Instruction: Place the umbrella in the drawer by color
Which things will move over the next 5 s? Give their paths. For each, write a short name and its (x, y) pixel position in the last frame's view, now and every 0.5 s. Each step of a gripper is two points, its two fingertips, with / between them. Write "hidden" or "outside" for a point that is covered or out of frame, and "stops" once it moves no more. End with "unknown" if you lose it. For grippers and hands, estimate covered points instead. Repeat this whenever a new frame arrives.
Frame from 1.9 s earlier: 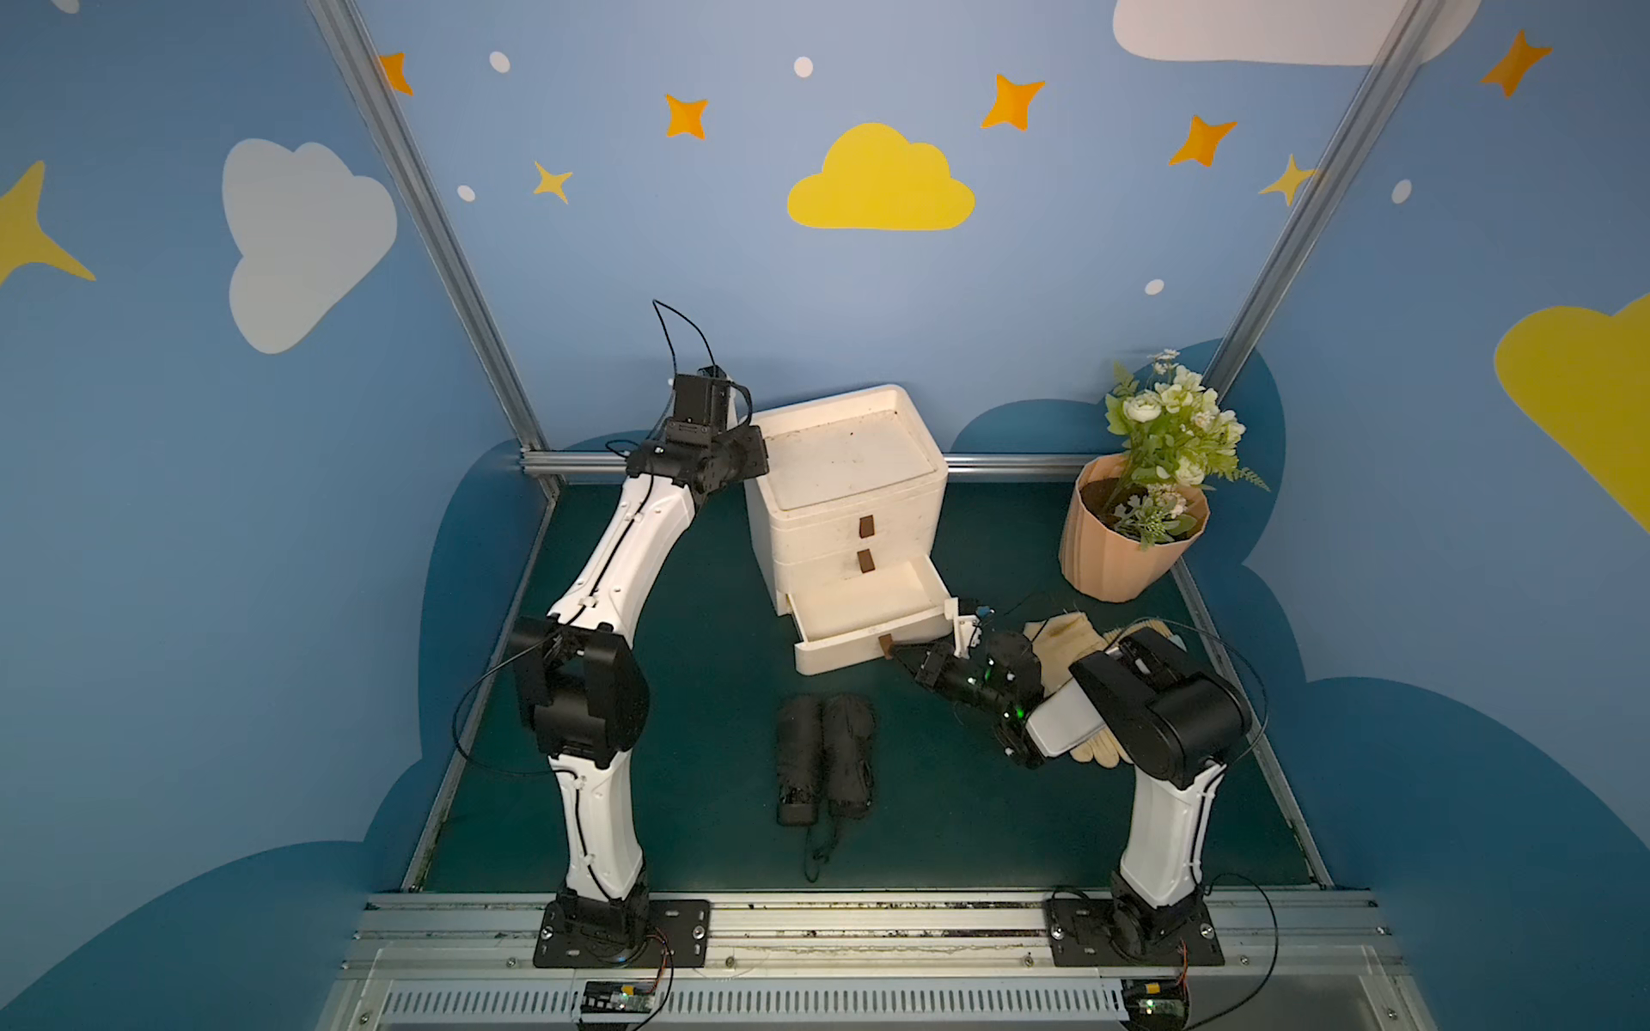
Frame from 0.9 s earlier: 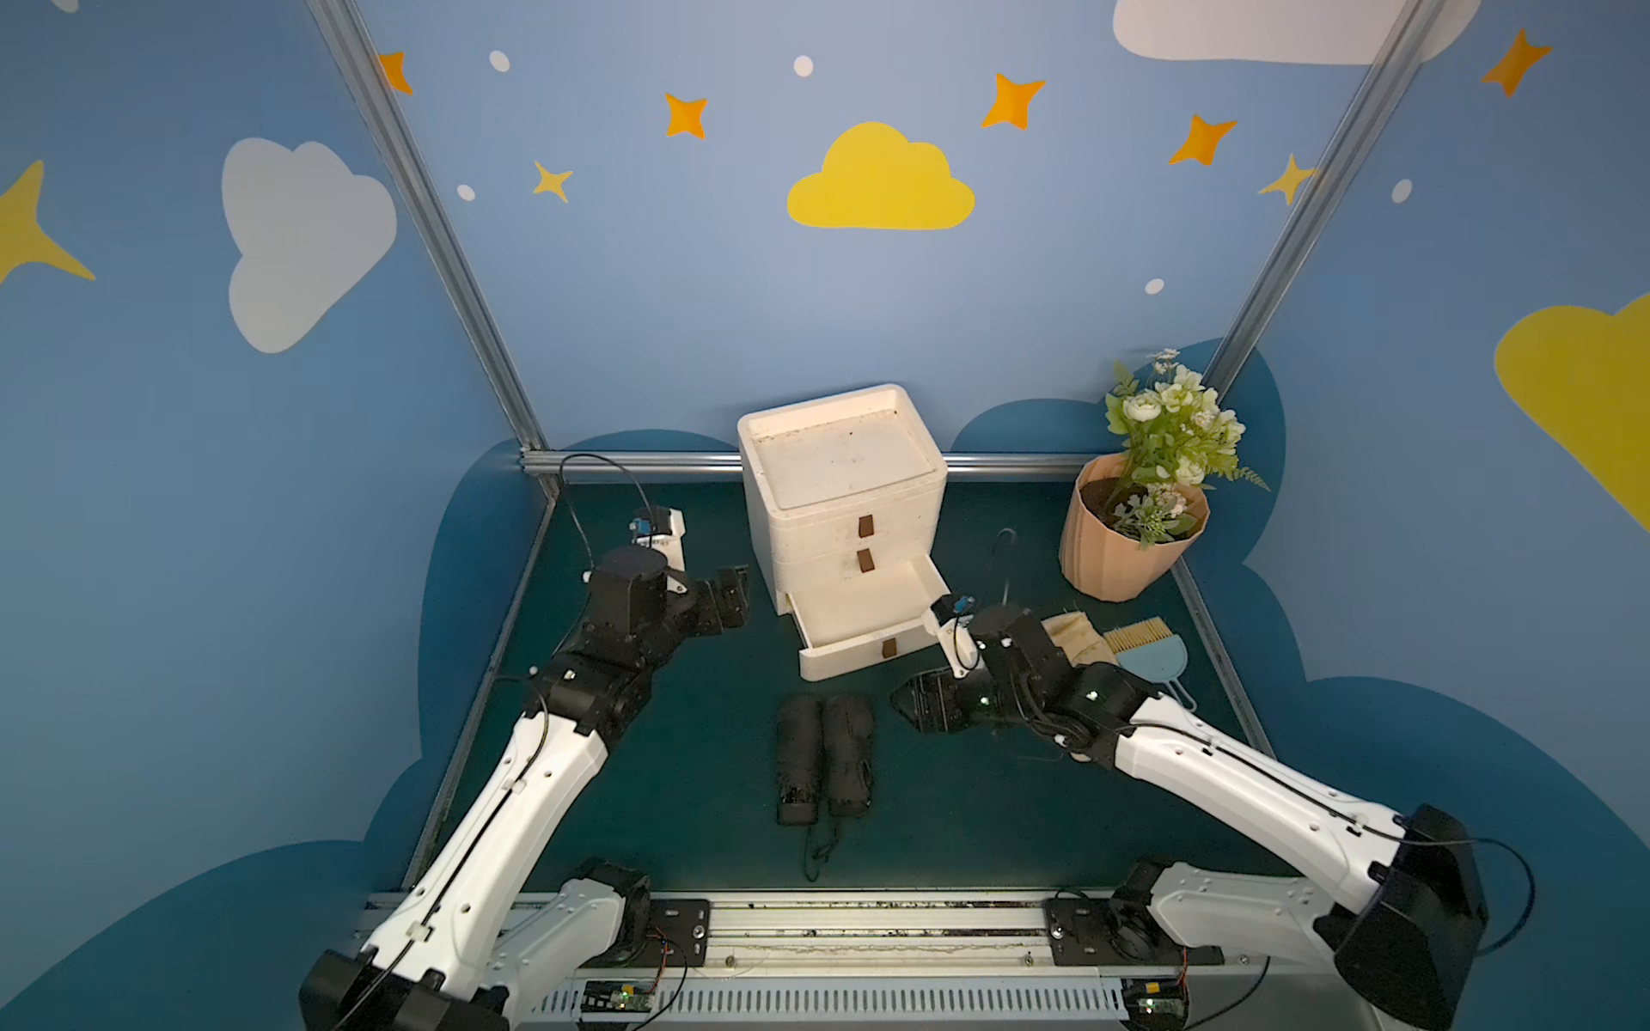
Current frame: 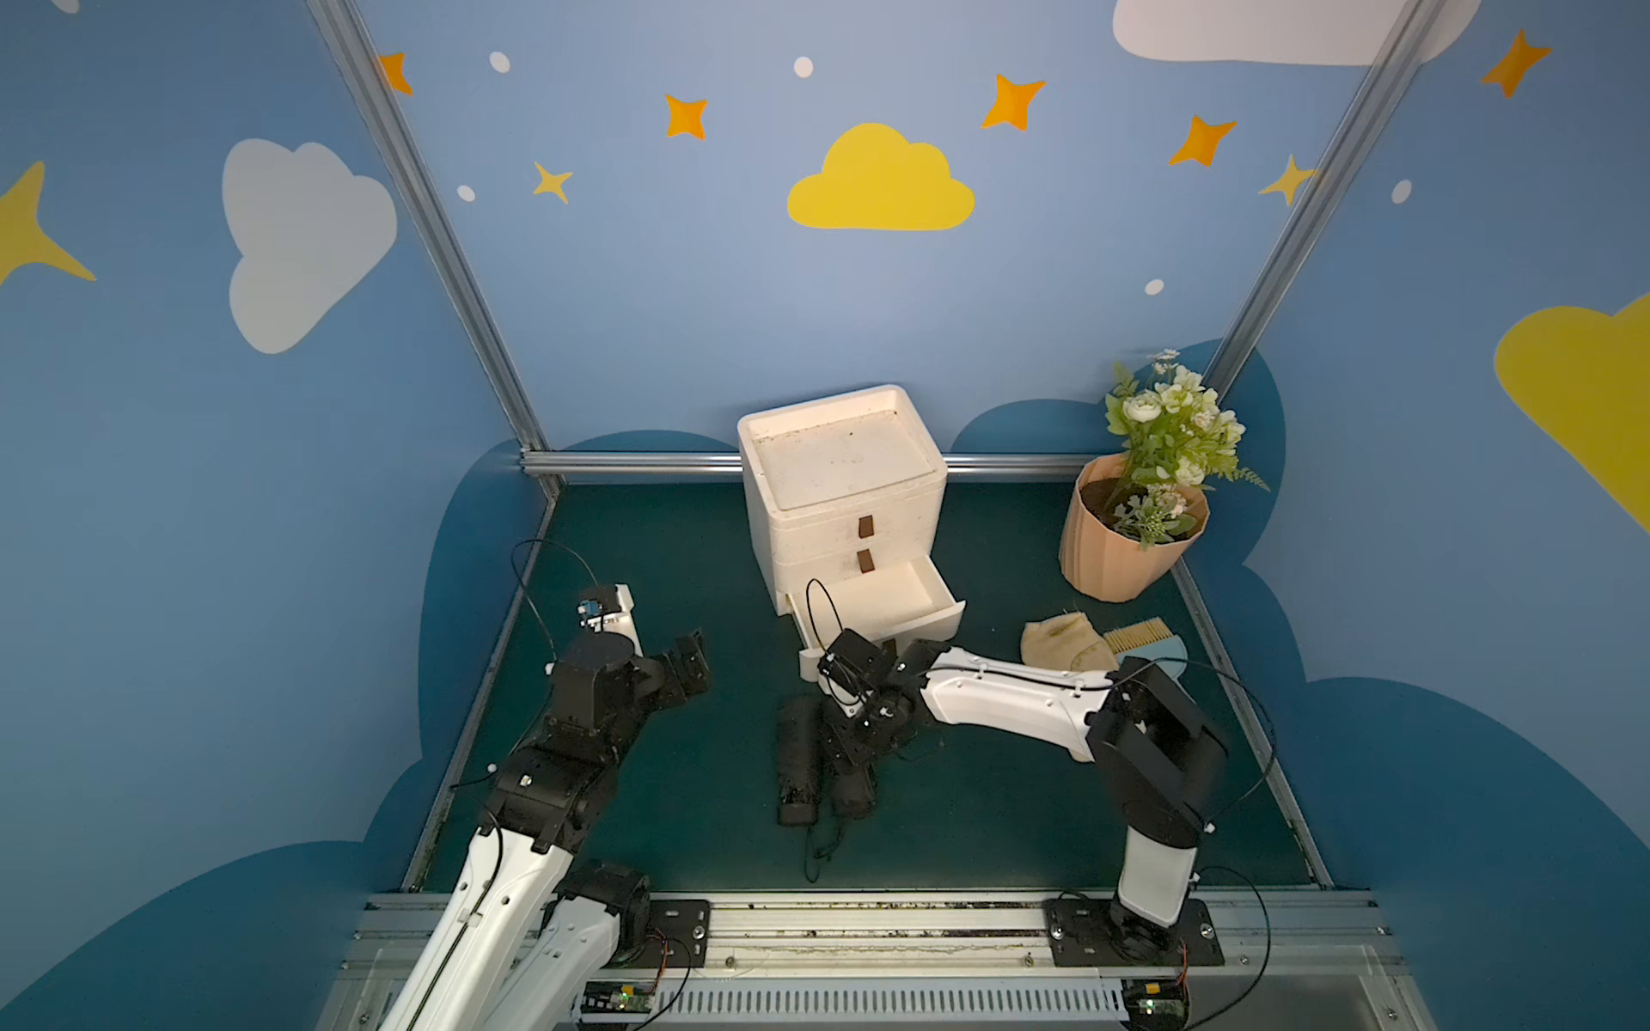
black folded umbrella: (851, 753) (886, 726) (915, 685) (923, 658) (922, 659) (918, 655) (897, 627) (879, 603) stops
robot's left gripper: (631, 650)/(701, 634) (649, 644)/(716, 630) (784, 609)/(821, 626) (898, 622)/(924, 656) (935, 625)/(951, 640) (935, 624)/(946, 634) (916, 551)/(931, 569) (886, 582)/(893, 601) (886, 561)/(895, 597) (889, 547)/(899, 600) (892, 540)/(907, 593)
robot's right gripper: (830, 767)/(871, 746) (874, 761)/(900, 750) (913, 683)/(930, 671) (916, 672)/(927, 651) (911, 677)/(921, 654) (926, 683)/(949, 642) (966, 693)/(1010, 659) (979, 700)/(1026, 671) stops

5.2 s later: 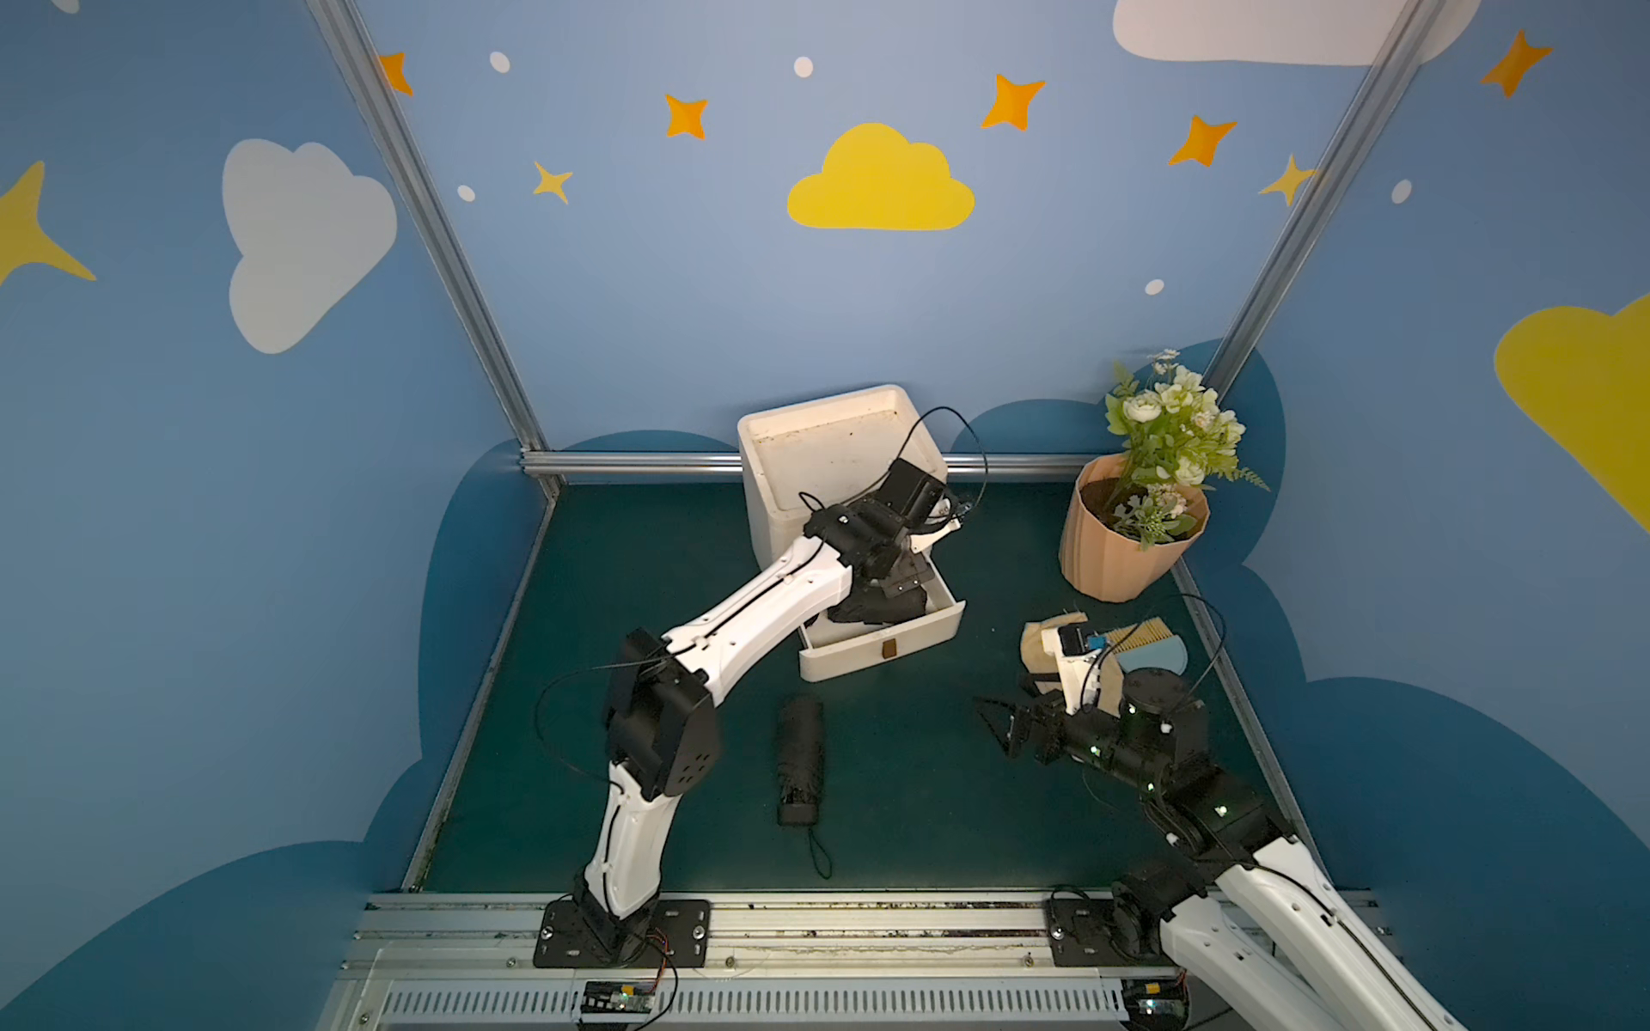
slim black folded umbrella: (799, 758) (799, 758) (799, 758) (801, 758) (807, 741) (815, 699) (840, 611) (872, 578) (871, 604) (866, 619) (867, 620)
robot's left gripper: (883, 507)/(909, 563) (767, 535)/(834, 574) (739, 718)/(807, 725) (765, 745)/(822, 751) (785, 739)/(822, 744) (806, 676)/(827, 683) (847, 550)/(863, 568) (901, 539)/(911, 559) (897, 585)/(903, 604) (888, 600)/(893, 619) (882, 608)/(887, 626)
robot's right gripper: (974, 698)/(1018, 679) (954, 690)/(992, 680) (958, 681)/(1000, 674) (964, 676)/(1008, 670) (966, 677)/(1010, 673) (962, 680)/(1002, 678) (949, 677)/(980, 685) (962, 678)/(993, 686) stops

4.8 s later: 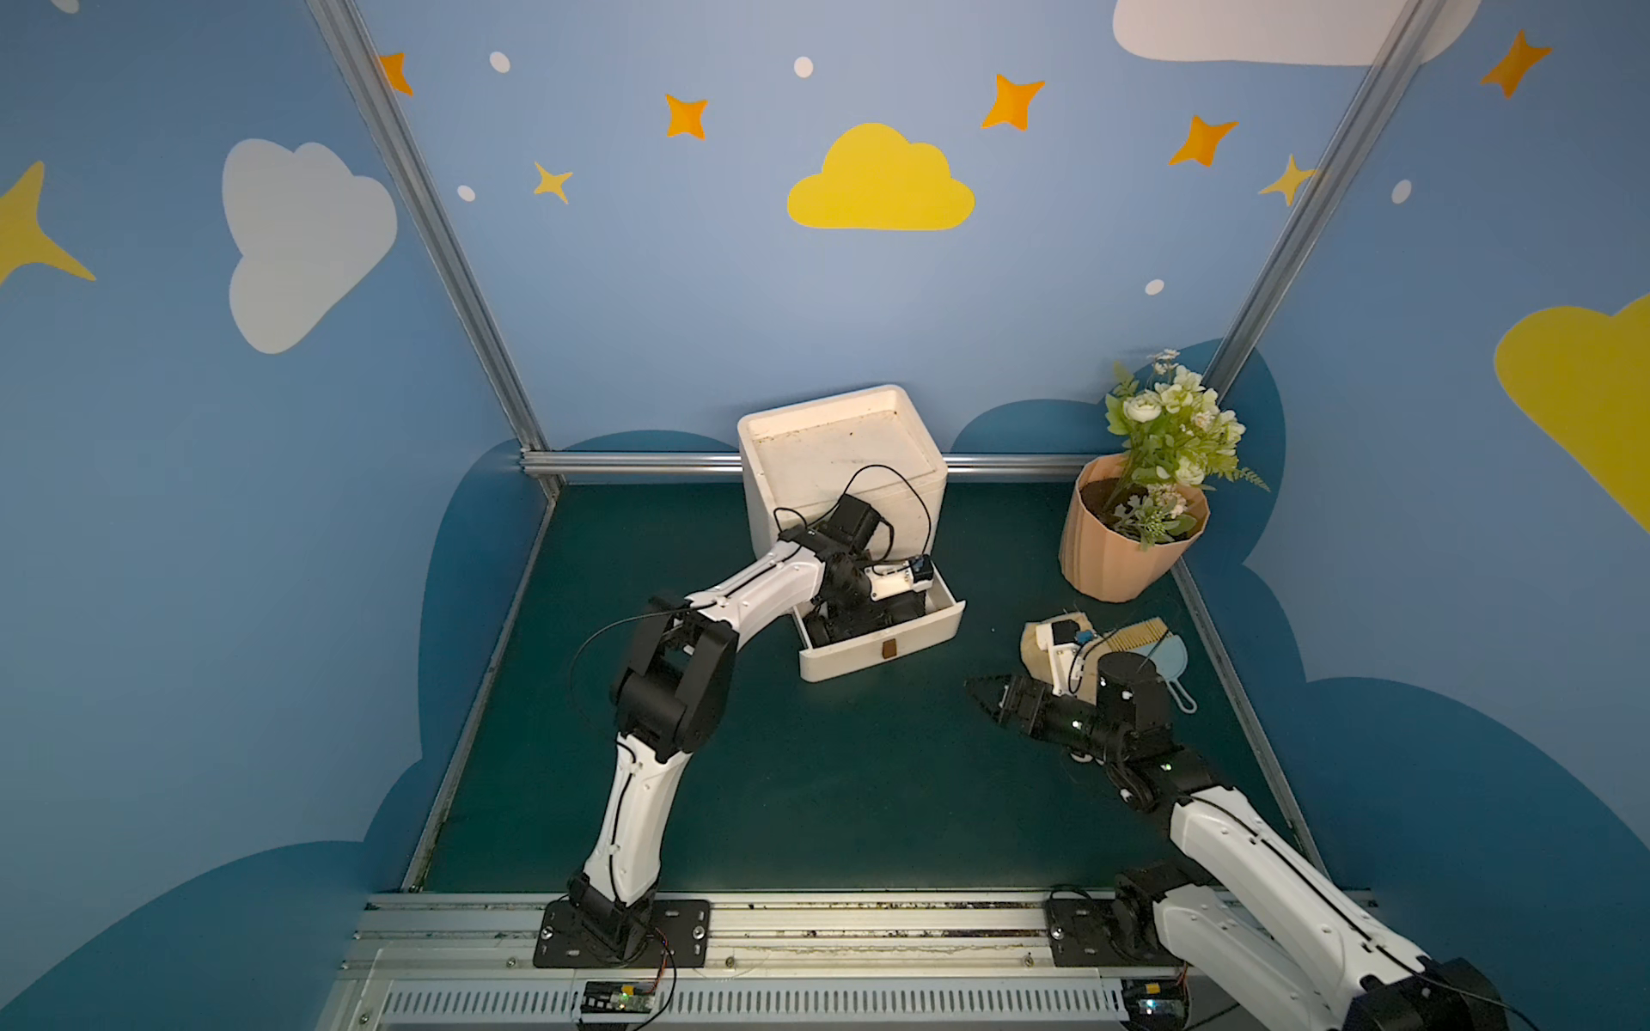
black folded umbrella: (876, 608) (876, 606) (874, 590) (874, 590) (874, 590) (872, 589) (865, 584) (860, 578) (853, 572) hidden hidden
slim black folded umbrella: (866, 619) (869, 621) (869, 624) (869, 624) (869, 624) (869, 620) (861, 608) (852, 597) (846, 587) hidden hidden
white drawer with brown handle: (871, 616) (874, 621) (874, 621) (874, 621) (874, 621) (874, 618) (866, 608) (855, 595) (848, 583) (843, 570) (841, 564)
robot's left gripper: (882, 606)/(887, 624) (884, 602)/(892, 631) (887, 540)/(901, 583) (812, 453)/(867, 494) (711, 444)/(766, 438) (743, 462)/(769, 457) stops
robot's right gripper: (967, 683)/(1000, 694) (966, 687)/(999, 698) (962, 687)/(995, 700) (934, 689)/(952, 699) (914, 680)/(920, 687) (896, 657)/(898, 663) (887, 638)/(889, 645) (871, 632)/(875, 638) (859, 602)/(862, 609) (855, 593)/(859, 599) (853, 584)/(857, 591)

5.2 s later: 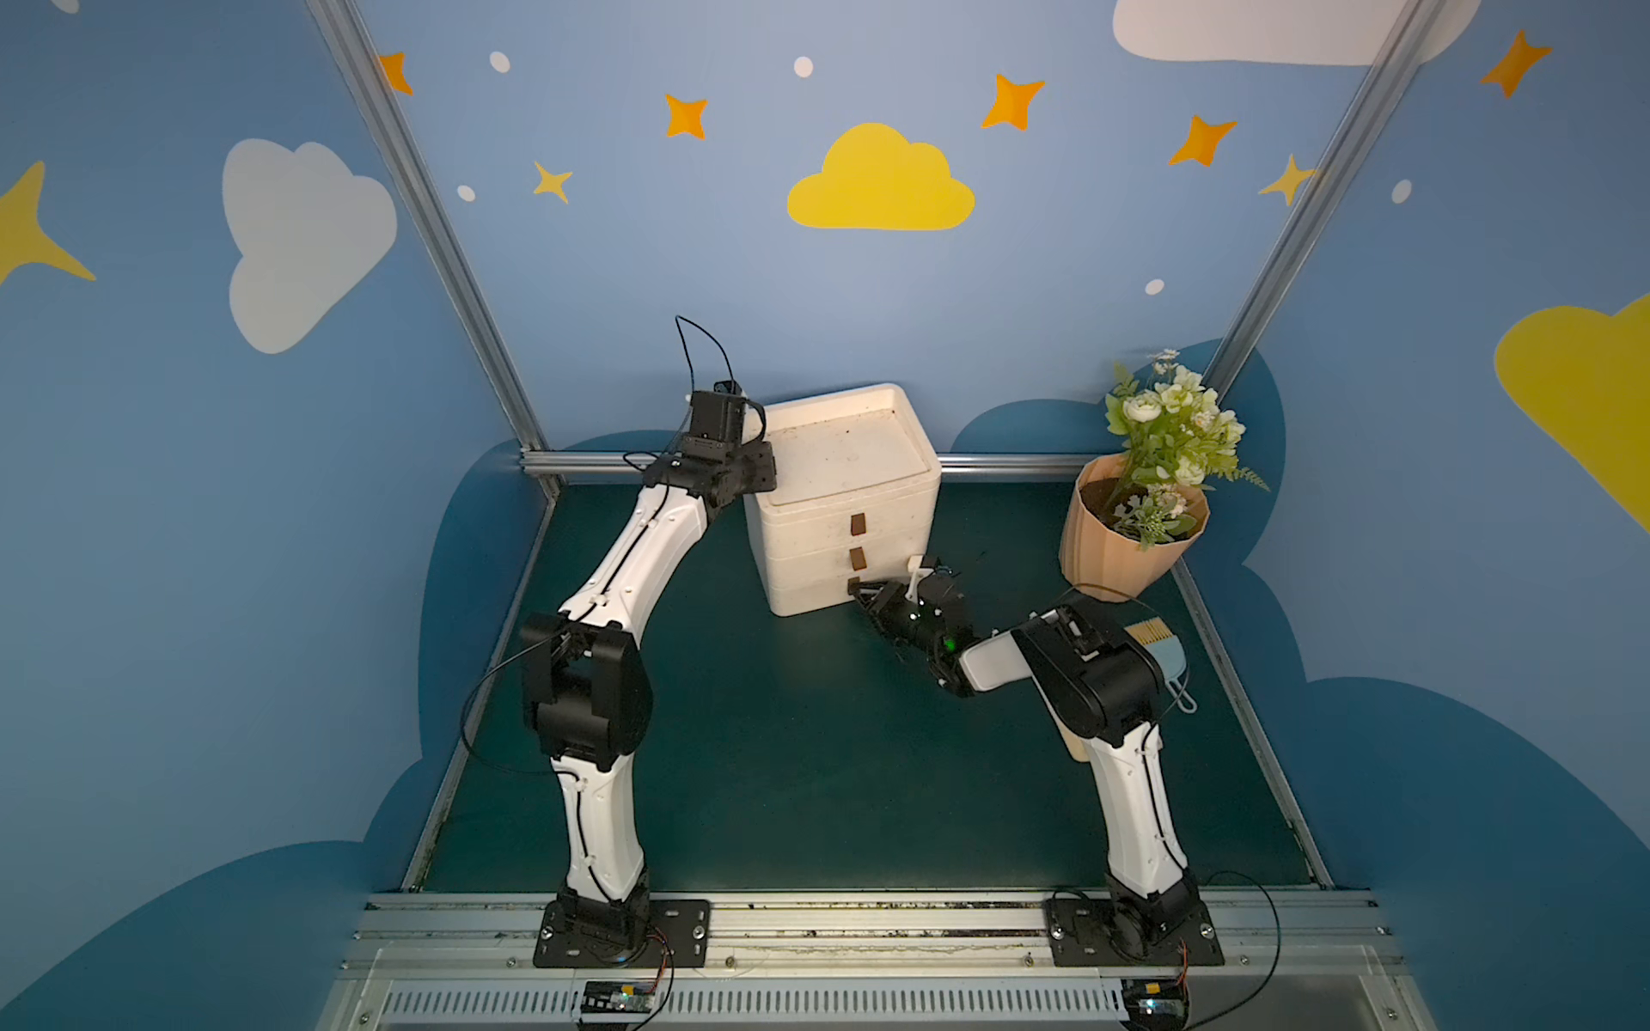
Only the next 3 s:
robot's left gripper: (743, 464)/(772, 461) (700, 436)/(764, 436) (630, 601)/(702, 591) (602, 671)/(672, 658) (624, 666)/(691, 662) (646, 635)/(709, 639) (635, 623)/(696, 622)
robot's right gripper: (854, 585)/(860, 596) (917, 607)/(932, 625) (1023, 618)/(1076, 622) (1082, 675)/(1147, 692) (1067, 640)/(1127, 650) (1052, 617)/(1110, 620) (1047, 623)/(1105, 625)

